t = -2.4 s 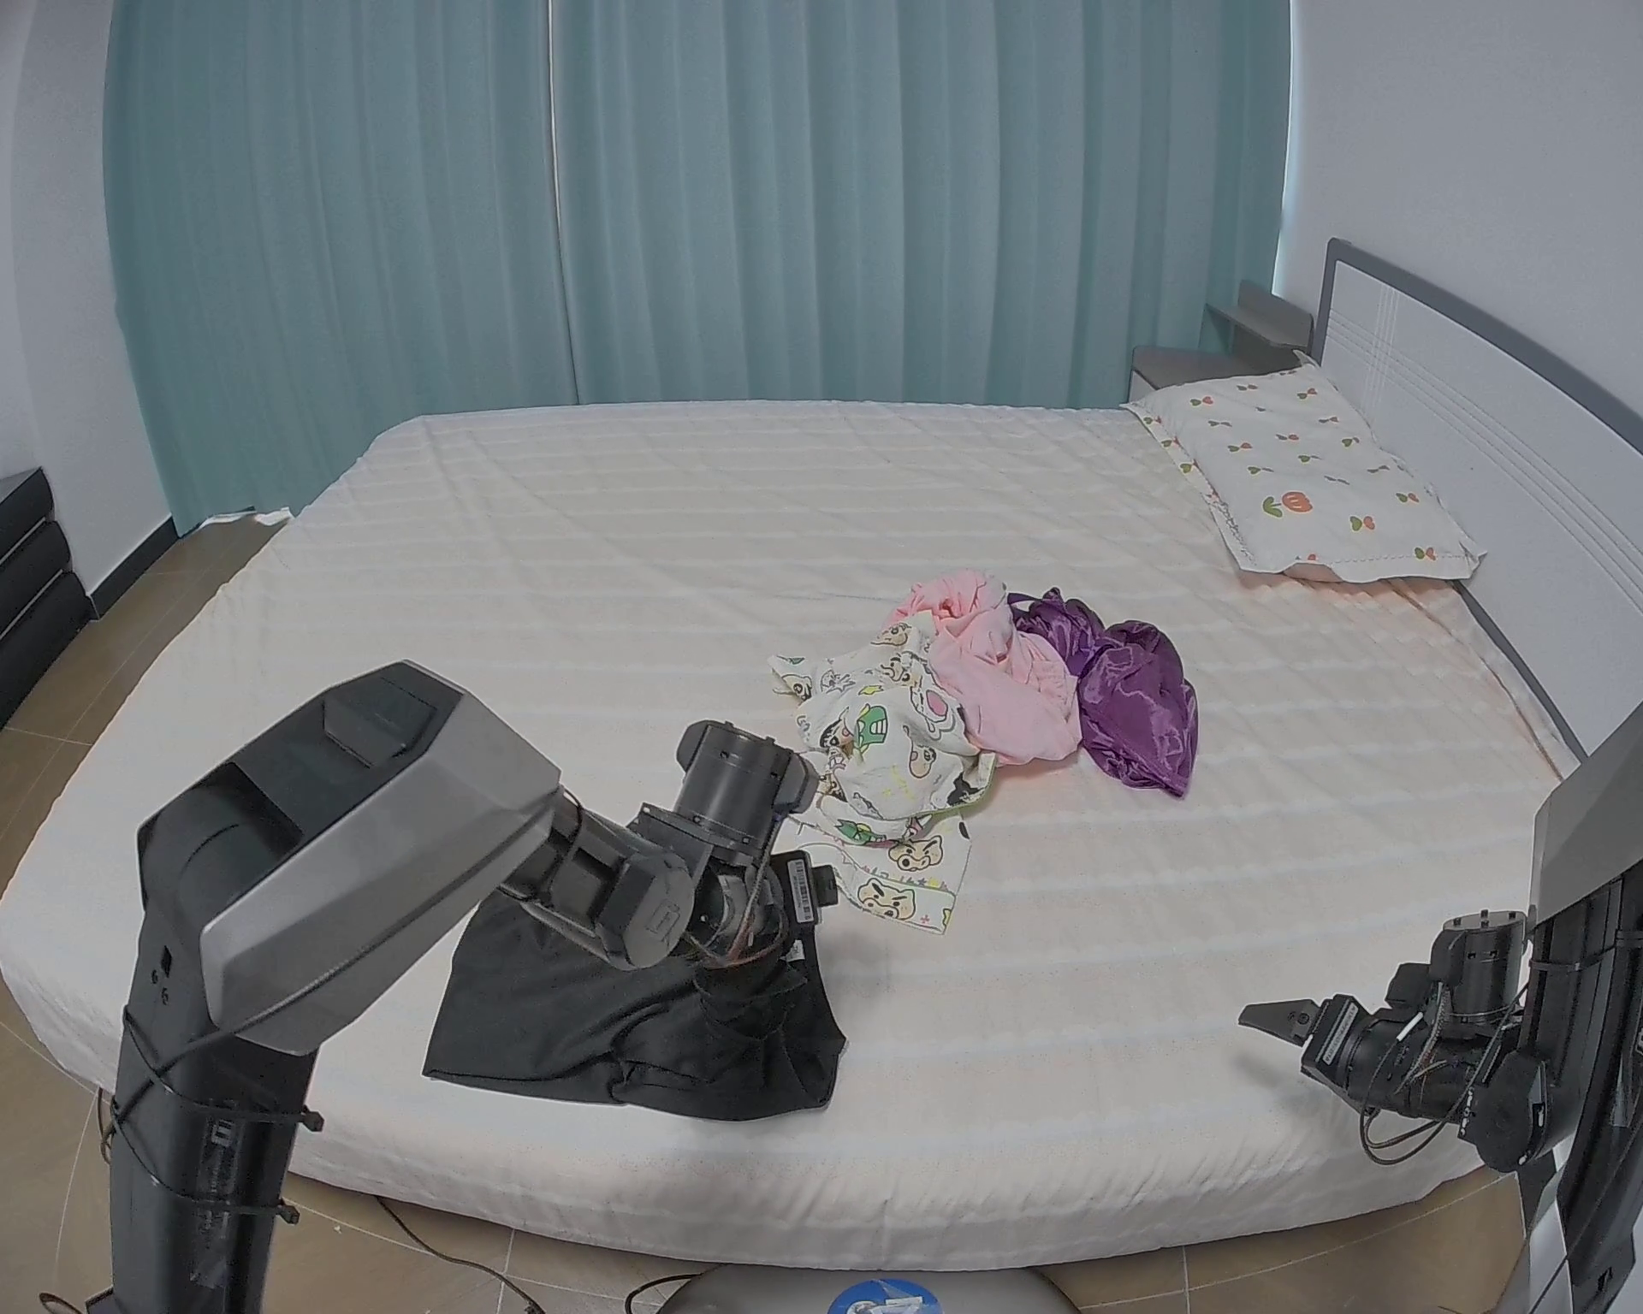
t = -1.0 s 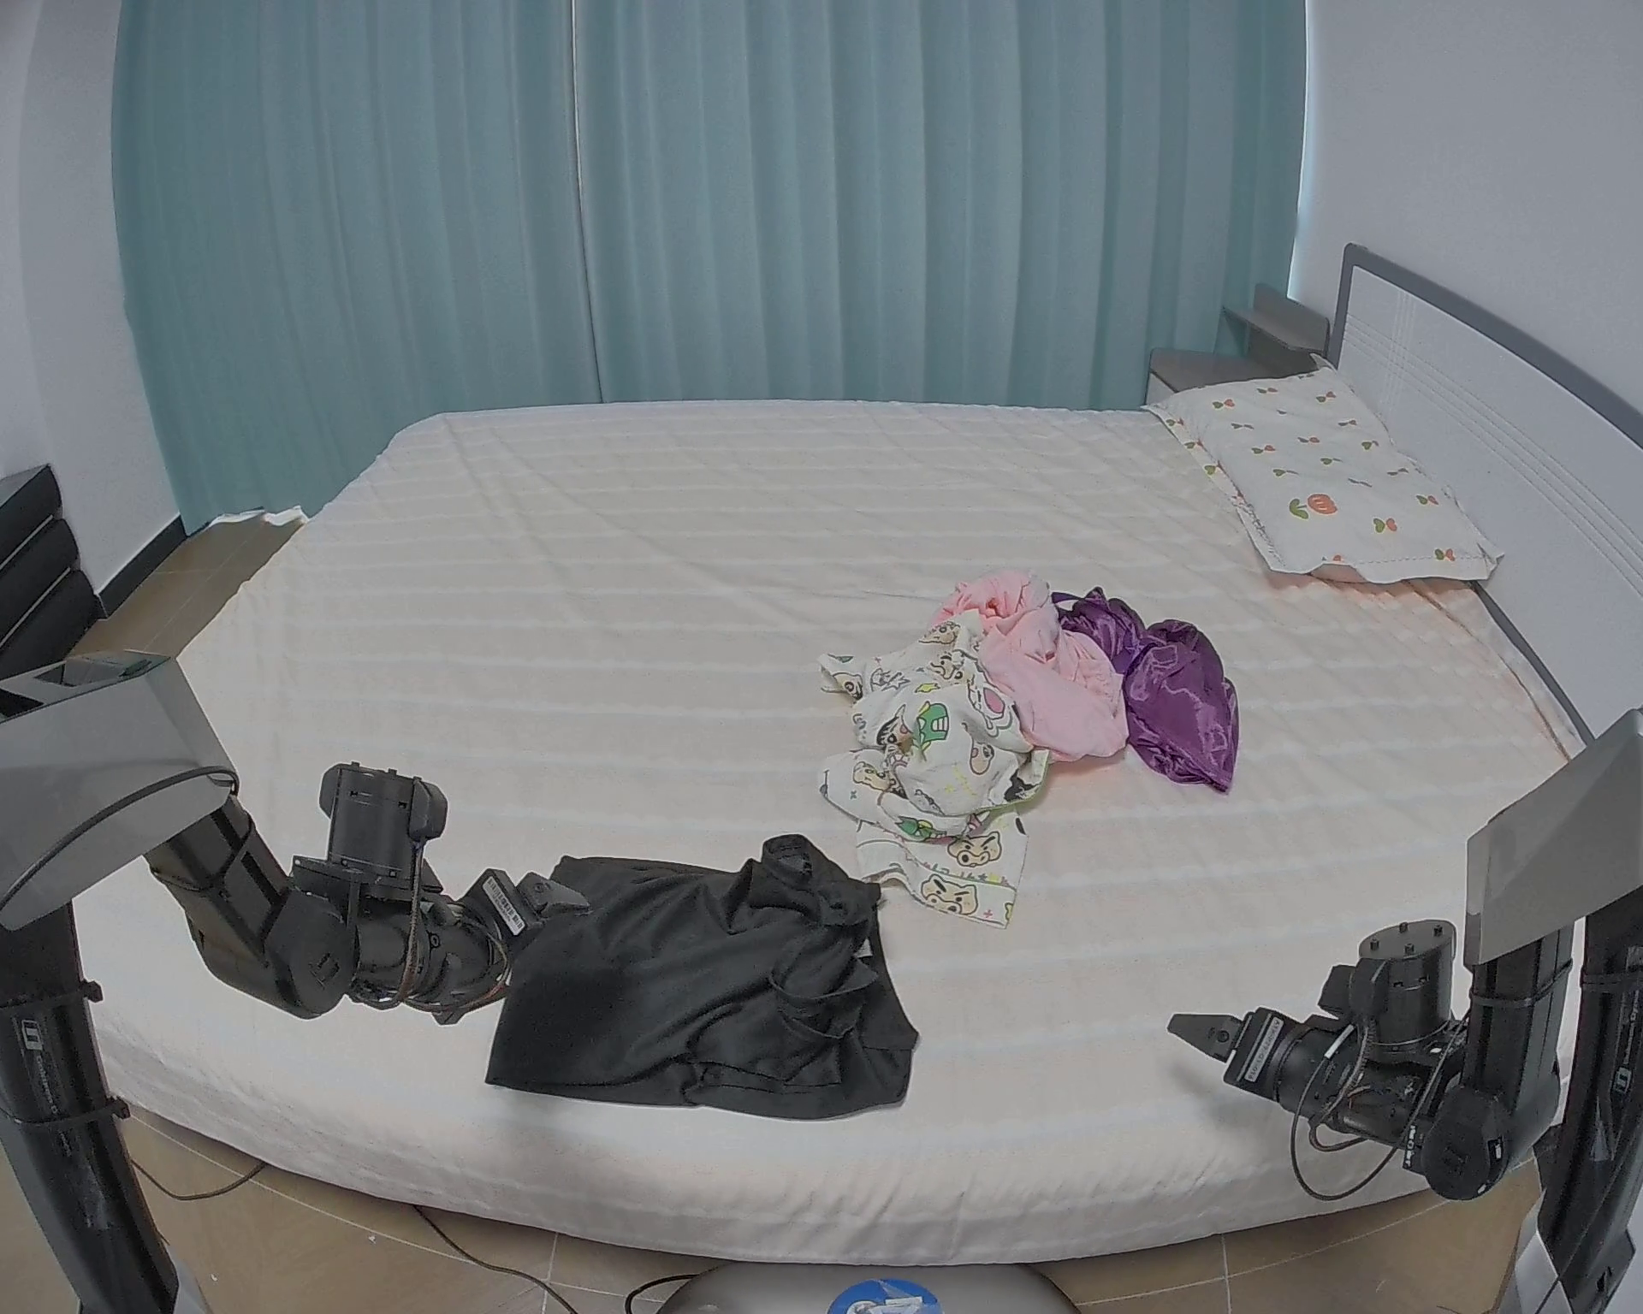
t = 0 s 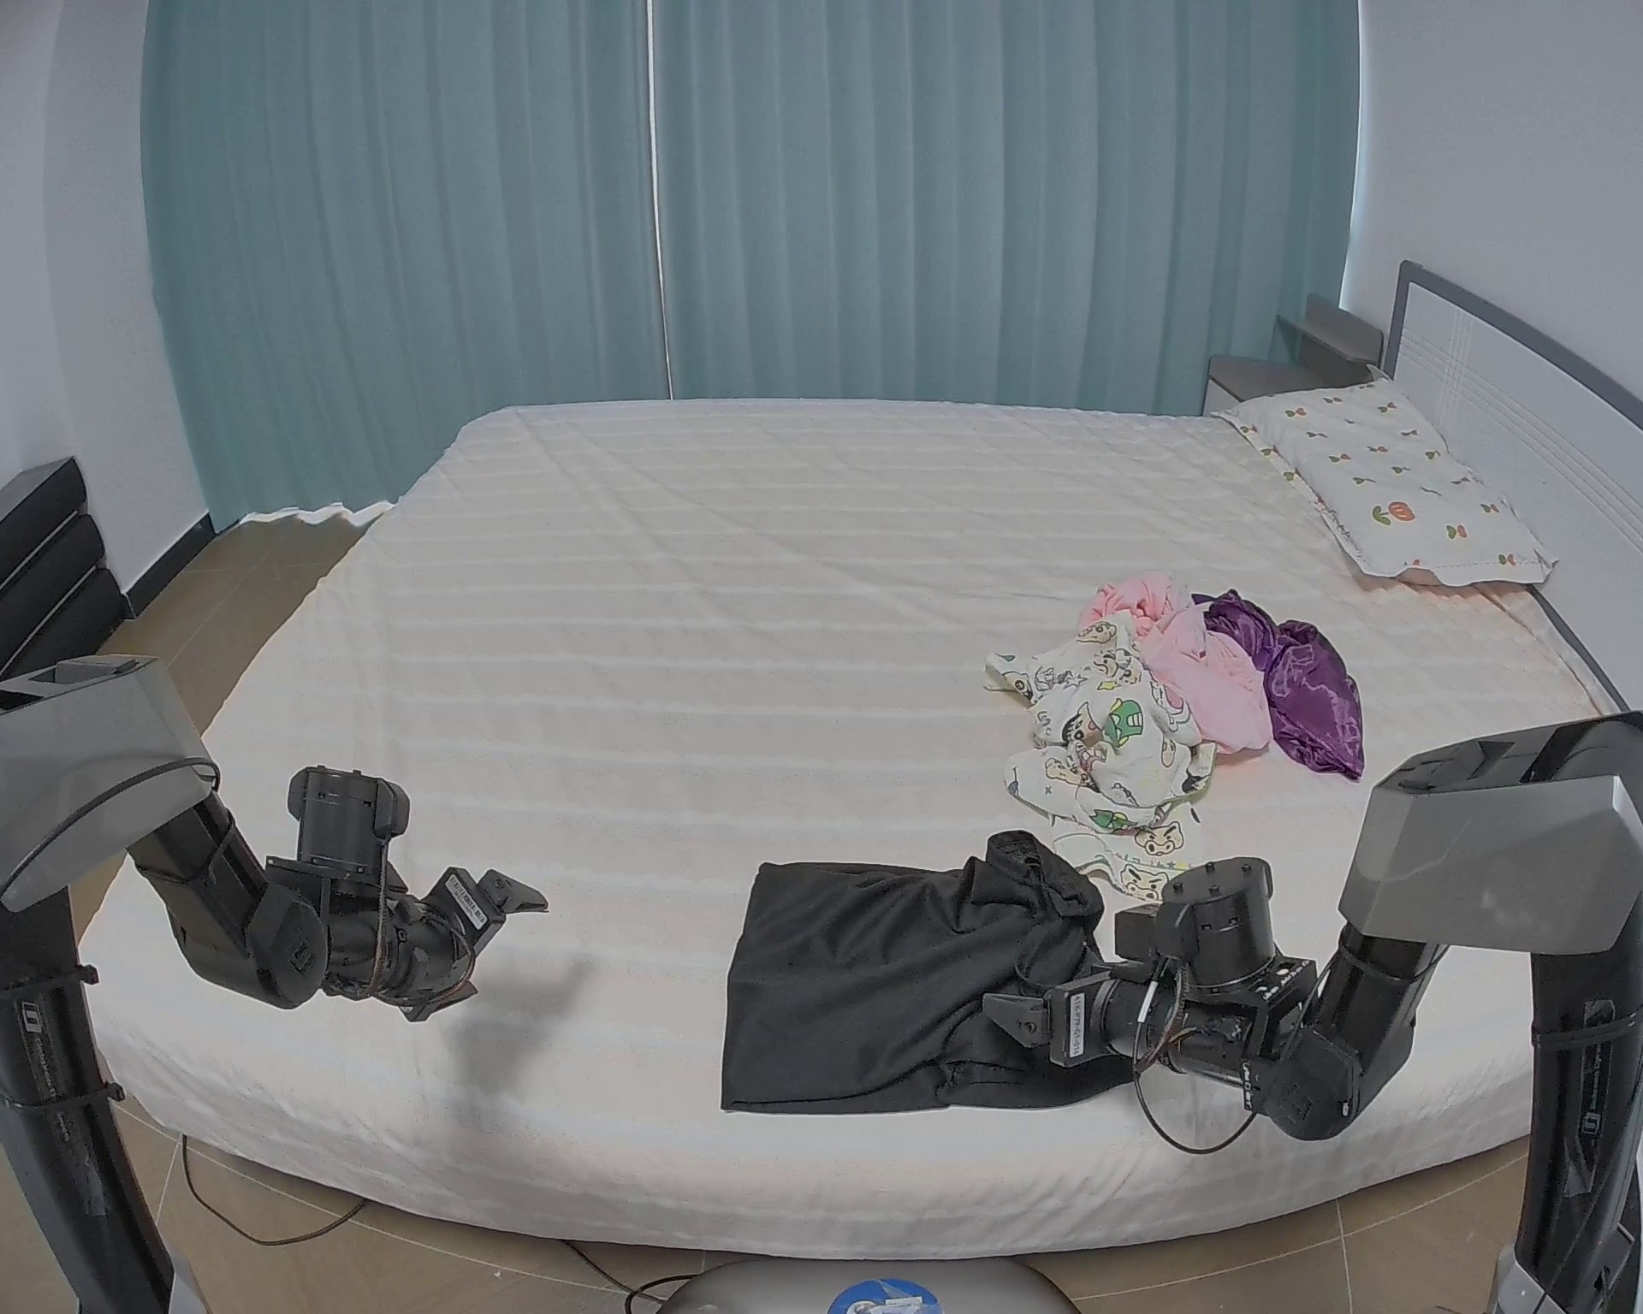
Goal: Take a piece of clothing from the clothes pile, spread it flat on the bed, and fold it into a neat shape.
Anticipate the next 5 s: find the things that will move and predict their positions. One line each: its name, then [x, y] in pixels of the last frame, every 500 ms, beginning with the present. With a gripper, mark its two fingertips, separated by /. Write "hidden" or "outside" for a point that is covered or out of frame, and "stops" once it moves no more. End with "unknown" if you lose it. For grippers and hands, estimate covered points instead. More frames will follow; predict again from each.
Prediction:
robot's right gripper: [994, 986]/[1098, 957] [1010, 980]/[1106, 941] [1093, 1016]/[1099, 1013] [1135, 1043]/[1144, 1040] [1091, 965]/[1182, 962] [1030, 895]/[1110, 923] [1084, 876]/[1088, 878] [1098, 849]/[1101, 852] [1115, 840]/[1133, 855] [1101, 842]/[1171, 899] [1091, 1003]/[1181, 1031]

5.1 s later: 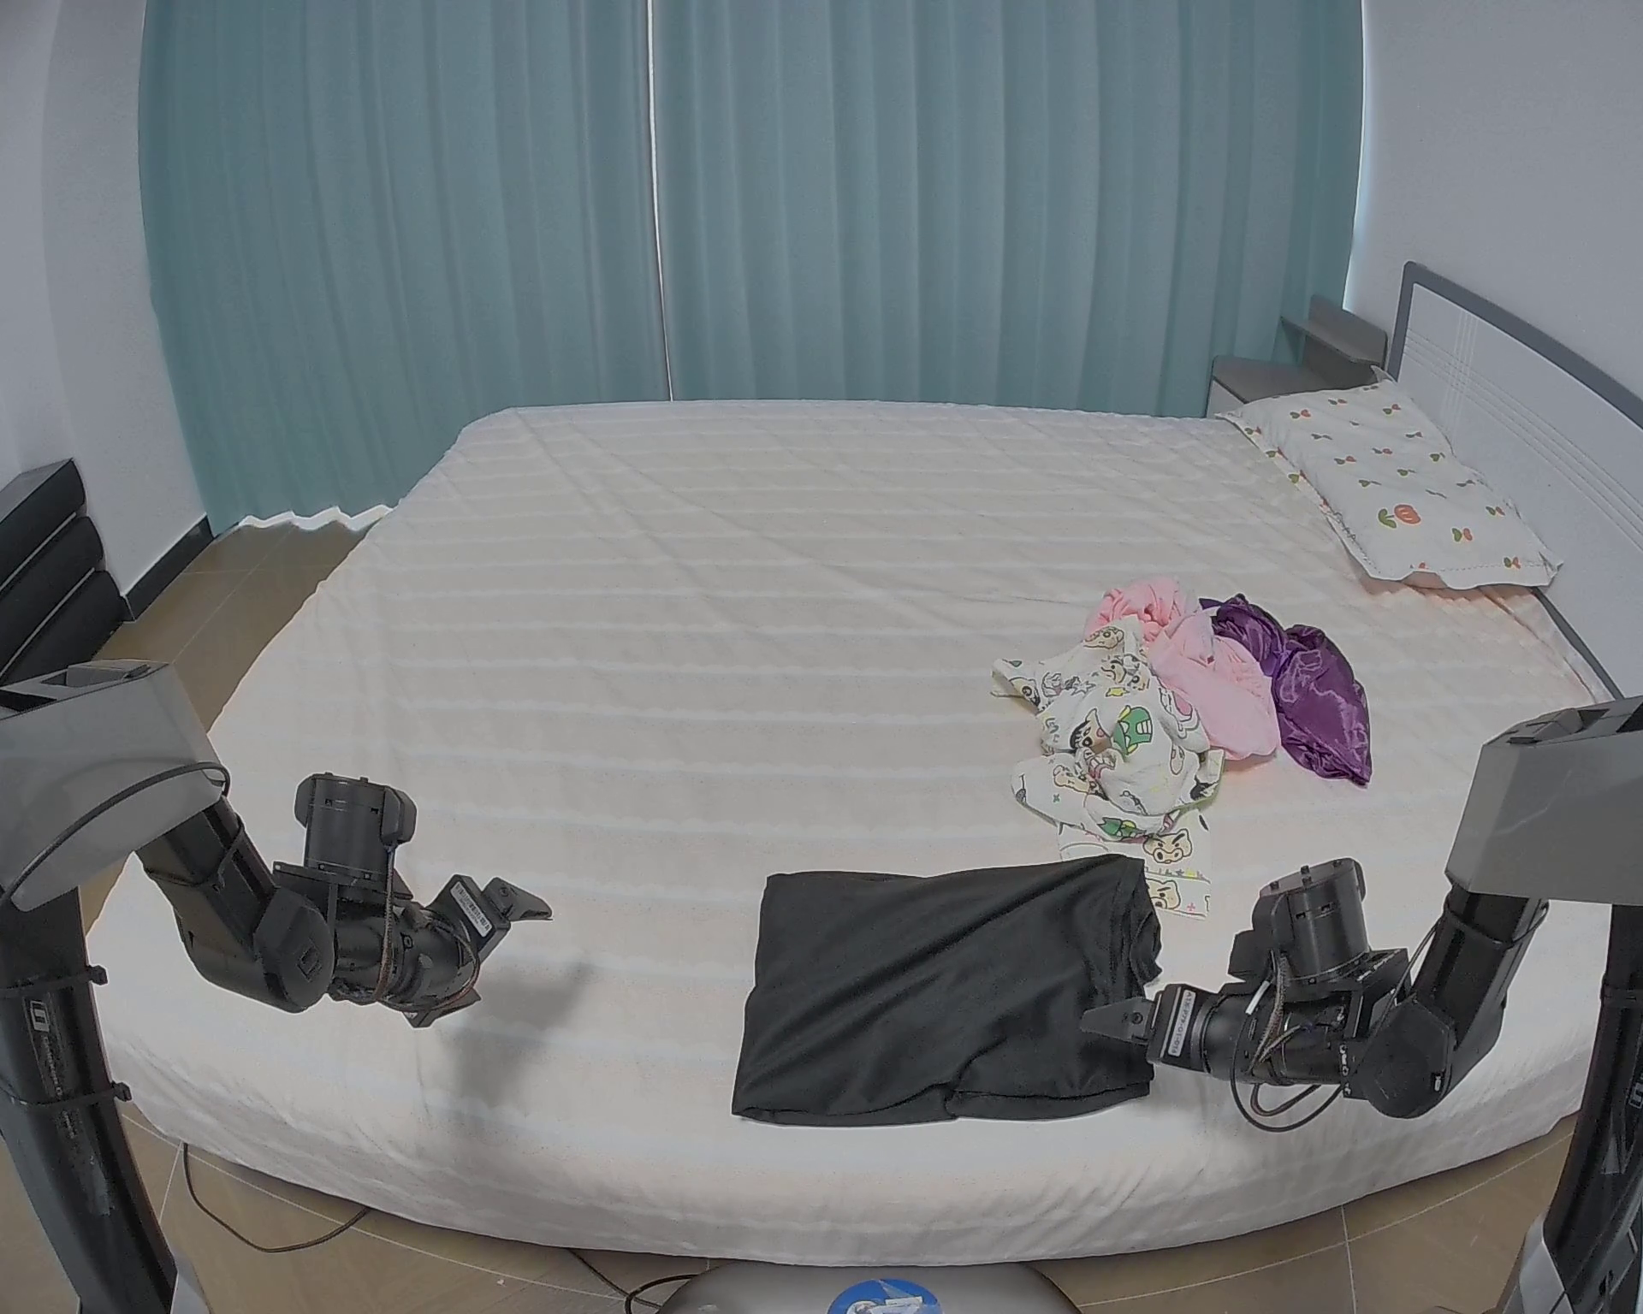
robot's right gripper: [1088, 1018]/[1179, 1043] [1111, 1051]/[1146, 1056] [1154, 1077]/[1159, 1078] [1181, 1093]/[1186, 1093] [1155, 1109]/[1219, 1104] [1120, 921]/[1203, 949] [1091, 846]/[1157, 888] [1132, 858]/[1135, 861] [1116, 826]/[1166, 874] [1135, 852]/[1205, 902] [1193, 877]/[1251, 940]

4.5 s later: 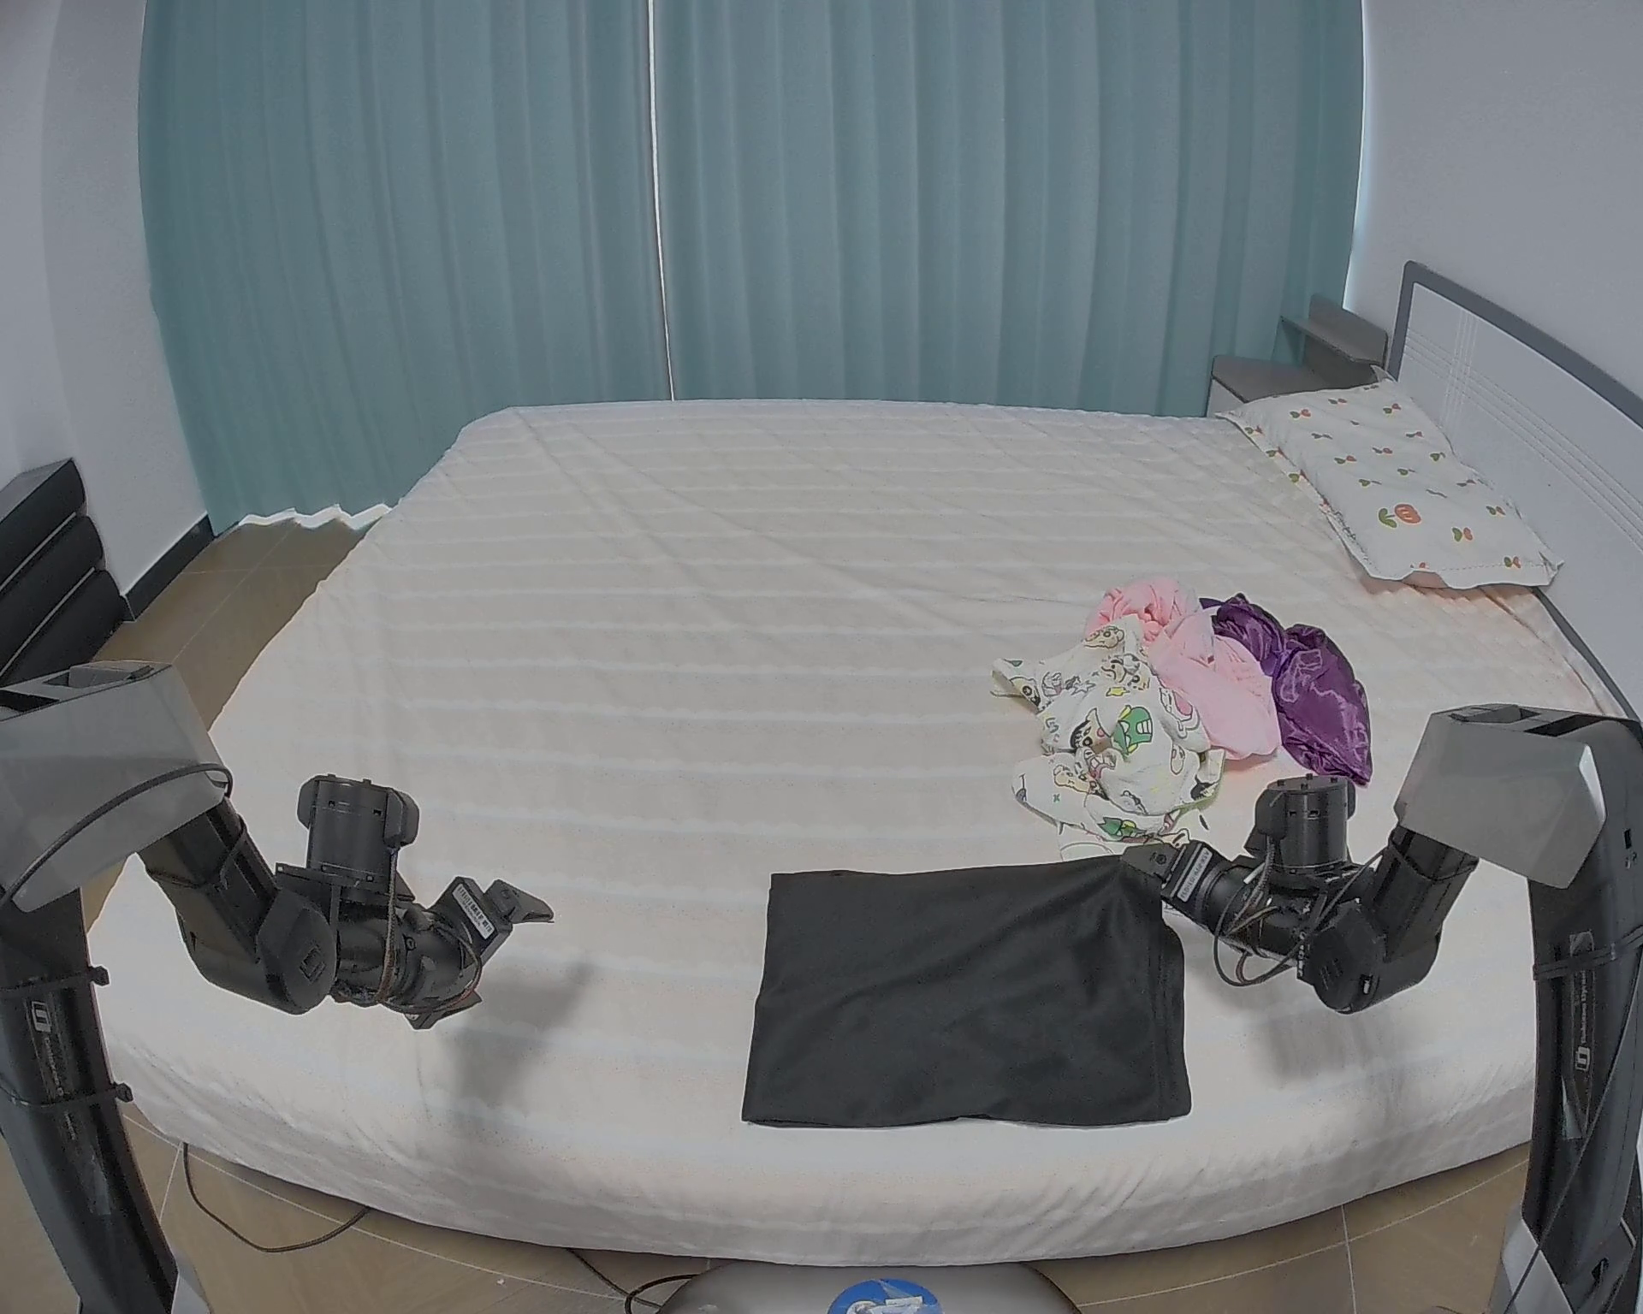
black trousers: [970, 996] [970, 996] [973, 1026] [971, 1020] [958, 1015] [929, 1012] [899, 1009] [893, 1010] stops
robot's left gripper: [480, 993]/[550, 914] [481, 991]/[550, 911] [480, 991]/[550, 911] [481, 993]/[550, 913] [479, 992]/[549, 912] [524, 1025]/[605, 950] [596, 1007]/[698, 964] [656, 980]/[759, 961] [690, 997]/[777, 983] [709, 999]/[714, 998] [688, 996]/[694, 995]
robot's right gripper: [1135, 852]/[1205, 902] [1193, 877]/[1251, 940] [1178, 957]/[1235, 1022] [1180, 957]/[1237, 1022] [1181, 954]/[1238, 1019] [1181, 950]/[1237, 1015] [1181, 949]/[1238, 1014] [1176, 958]/[1233, 1022] stops

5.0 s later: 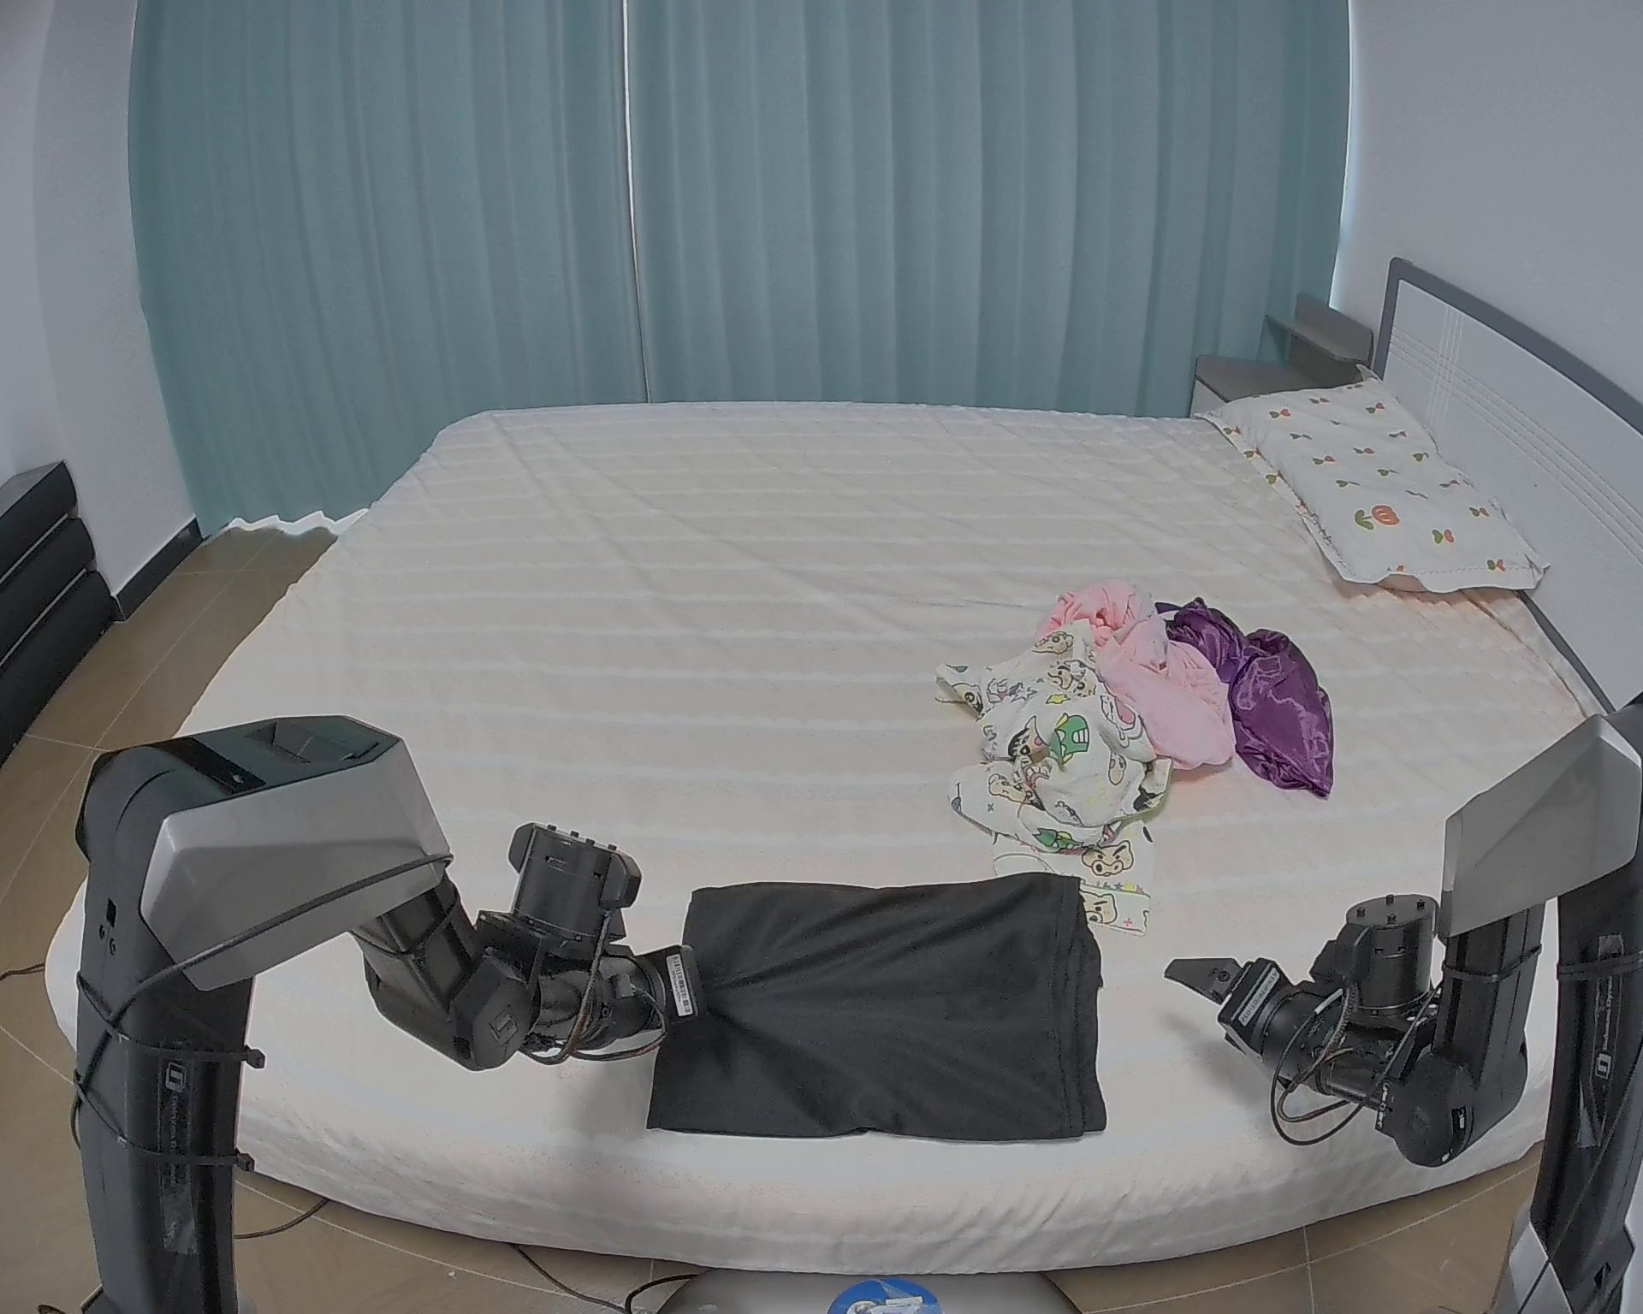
black trousers: [883, 1011] [879, 1009] [870, 1017] [845, 1023] stops
robot's left gripper: [688, 996]/[694, 995] [665, 986]/[671, 984] [646, 999]/[652, 997] [623, 987]/[629, 985] [619, 990]/[624, 988] [617, 999]/[627, 995] [569, 977]/[665, 933] [629, 892]/[723, 850] [680, 916]/[746, 892] [682, 900]/[689, 897] [674, 898]/[680, 895]
robot's right gripper: [1175, 963]/[1231, 1027] [1178, 964]/[1234, 1029] [1177, 967]/[1233, 1031] [1177, 967]/[1233, 1031] [1177, 965]/[1233, 1029] [1164, 956]/[1222, 1018] [1100, 941]/[1168, 992] [1029, 940]/[1106, 981] [1020, 941]/[1096, 980] [1004, 910]/[1078, 951] [969, 888]/[1041, 929]

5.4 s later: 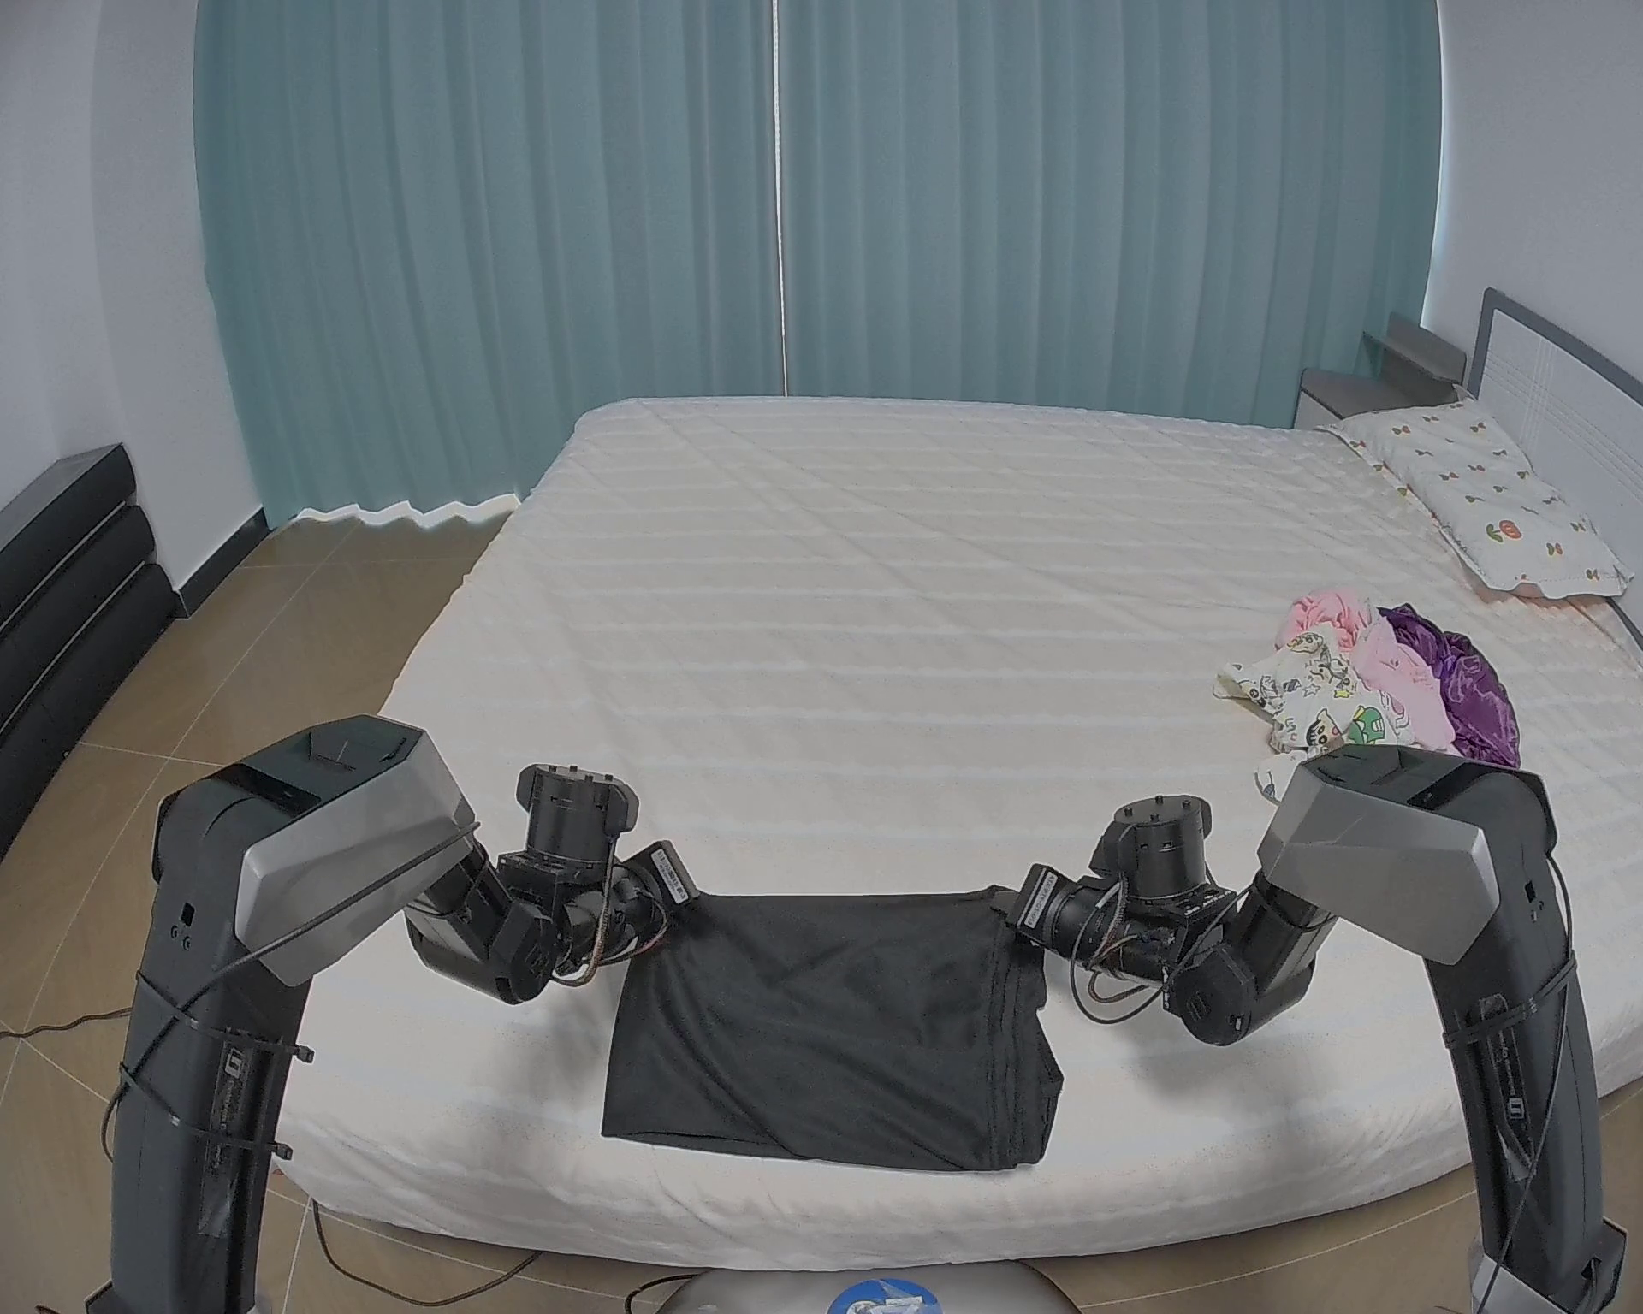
robot's left gripper: [669, 880]/[675, 876] [665, 881]/[675, 875] [627, 911]/[711, 860] [593, 918]/[674, 859] [579, 909]/[658, 848] [579, 909]/[659, 849] [577, 907]/[658, 846] [541, 844]/[625, 772] [383, 850]/[474, 774] [167, 880]/[254, 813] outside/[79, 896]
robot's right gripper: [1001, 889]/[1005, 891] [1018, 855]/[1024, 859] [1000, 876]/[1074, 923] [990, 1026]/[1081, 1046] [977, 1098]/[1071, 1100] [1033, 1110]/[1039, 1110] [992, 1093]/[1086, 1090] [1112, 955]/[1206, 971] [1331, 874]/[1411, 895] [1472, 1012]/[1541, 992] [1521, 1036]/[1595, 994]

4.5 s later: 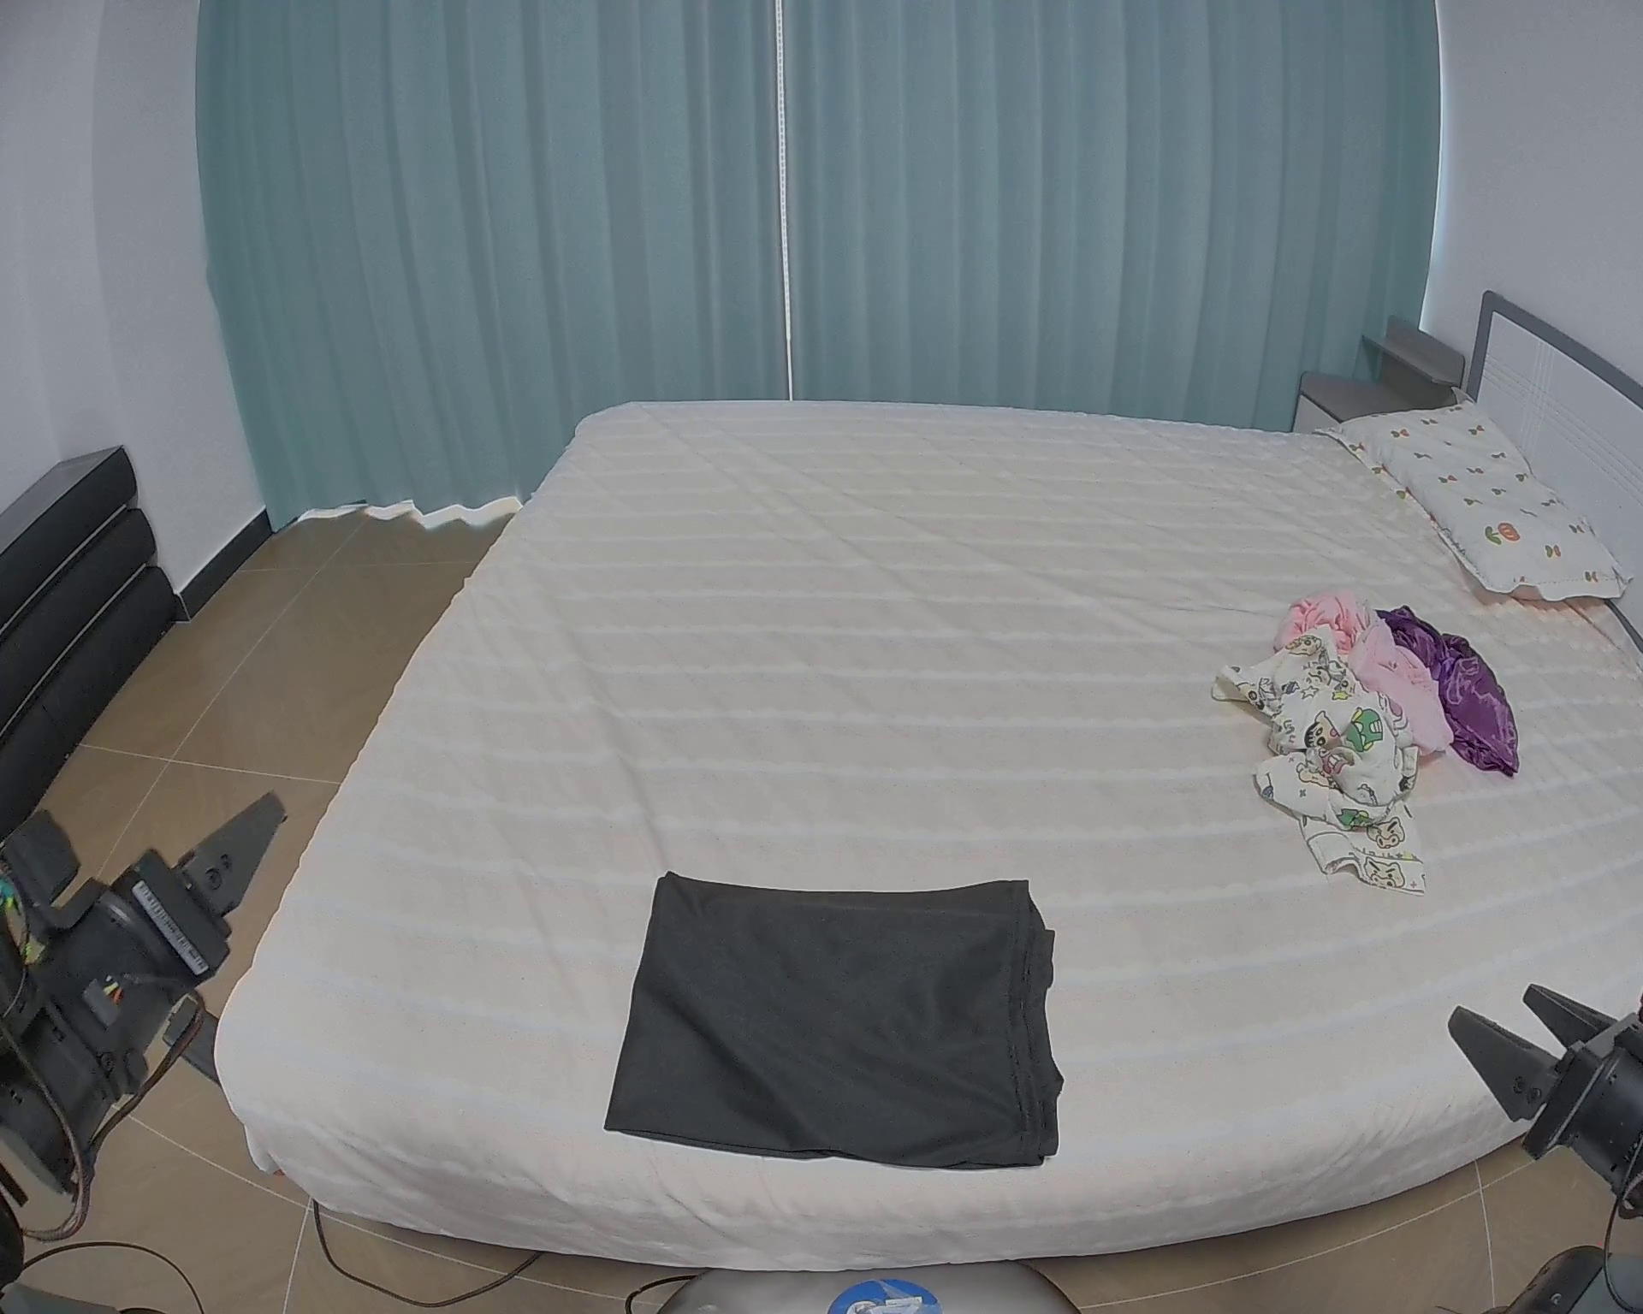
robot's left gripper: [167, 880]/[254, 813] outside/[79, 896] outside outside/[27, 1031] outside/[79, 1066] [2, 1056]/[112, 1090] [48, 1076]/[161, 1128] [58, 1079]/[179, 1143] [18, 1080]/[122, 1104] [83, 1096]/[202, 1163] [83, 1097]/[201, 1163]
robot's right gripper: [1472, 1012]/[1541, 992] [1521, 1036]/[1595, 994] [1597, 980]/outside [1556, 1093]/outside [1542, 1127]/[1640, 1025] [1526, 1150]/[1620, 1044] [1505, 1158]/[1593, 1067] [1524, 1133]/[1609, 1060] [1517, 1142]/[1605, 1056] [1528, 1126]/[1617, 1054] [1528, 1125]/[1617, 1056]

